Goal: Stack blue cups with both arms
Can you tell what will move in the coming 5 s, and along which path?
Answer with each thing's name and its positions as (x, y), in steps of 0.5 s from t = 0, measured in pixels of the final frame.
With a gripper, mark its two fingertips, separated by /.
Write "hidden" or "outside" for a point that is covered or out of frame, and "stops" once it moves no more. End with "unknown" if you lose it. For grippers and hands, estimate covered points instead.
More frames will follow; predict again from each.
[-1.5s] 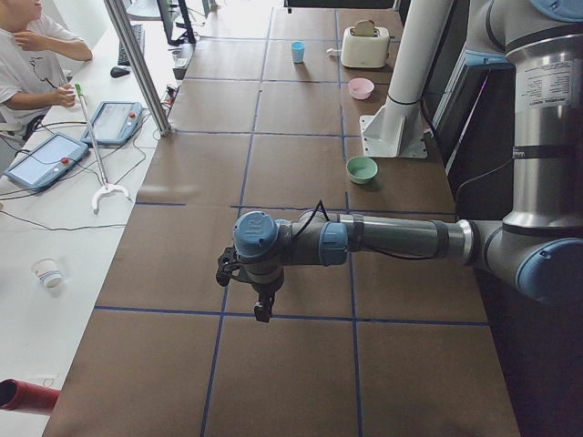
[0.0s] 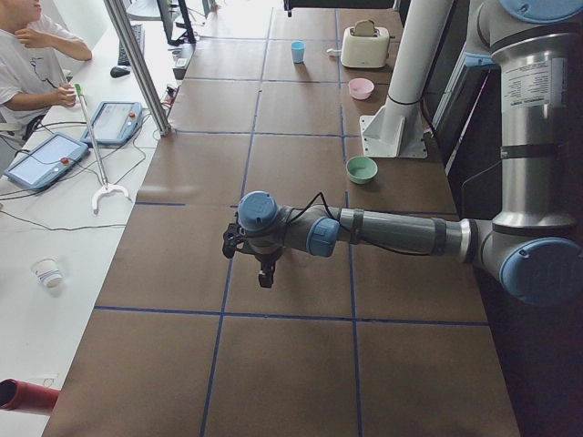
blue cup: hidden hidden (283, 233) (283, 233) (284, 229) (292, 168) (296, 128) (293, 126) (290, 123) (285, 123) (281, 125)
robot's left gripper: (272, 279)/(276, 250) (280, 262)/(281, 237) (283, 257)/(283, 233) (285, 254)/(286, 232) (285, 238)/(285, 236) (288, 165)/(288, 165) (304, 130)/(304, 129) (300, 128)/(300, 128) (296, 127)/(296, 126) (288, 130)/(288, 130) (285, 130)/(285, 129)

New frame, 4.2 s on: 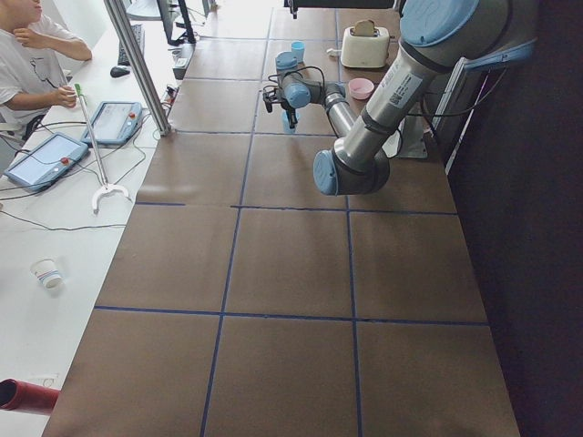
robot's left gripper: (293, 128)/(293, 127) (286, 130)/(286, 130) (285, 130)/(285, 130) (285, 133)/(282, 125) (286, 137)/(282, 120) (286, 141)/(282, 122) (285, 141)/(282, 122) (285, 141)/(282, 122) (285, 145)/(283, 126) (288, 158)/(288, 138) (289, 161)/(289, 141)
robot's right gripper: (296, 18)/(293, 13) (296, 19)/(294, 13) (297, 19)/(294, 14) (293, 18)/(292, 13) (294, 27)/(293, 21) (295, 39)/(294, 32) (296, 48)/(294, 41) (296, 49)/(295, 44) (292, 48)/(292, 48) (283, 64)/(283, 64) (283, 93)/(283, 93)

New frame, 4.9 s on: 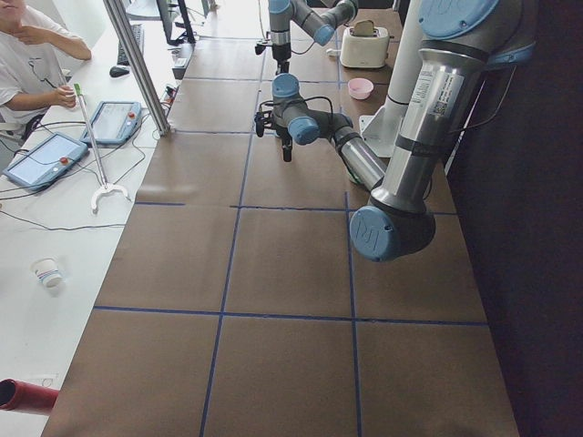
robot's left gripper: (289, 161)/(289, 141) (289, 162)/(289, 142) (289, 162)/(289, 143) (289, 163)/(288, 143) (289, 163)/(289, 143) (286, 180)/(289, 160) (268, 213)/(277, 192) (251, 259)/(264, 233) (253, 298)/(266, 268) (265, 304)/(275, 273) (268, 304)/(275, 273)
robot's right gripper: (284, 90)/(284, 89) (282, 101)/(282, 100) (281, 103)/(282, 102) (279, 102)/(279, 102) (278, 106)/(281, 102) (274, 94)/(279, 85) (276, 65)/(278, 56) (282, 35)/(280, 27) (288, 16)/(285, 10) (291, 13)/(288, 7) (291, 12)/(288, 6)

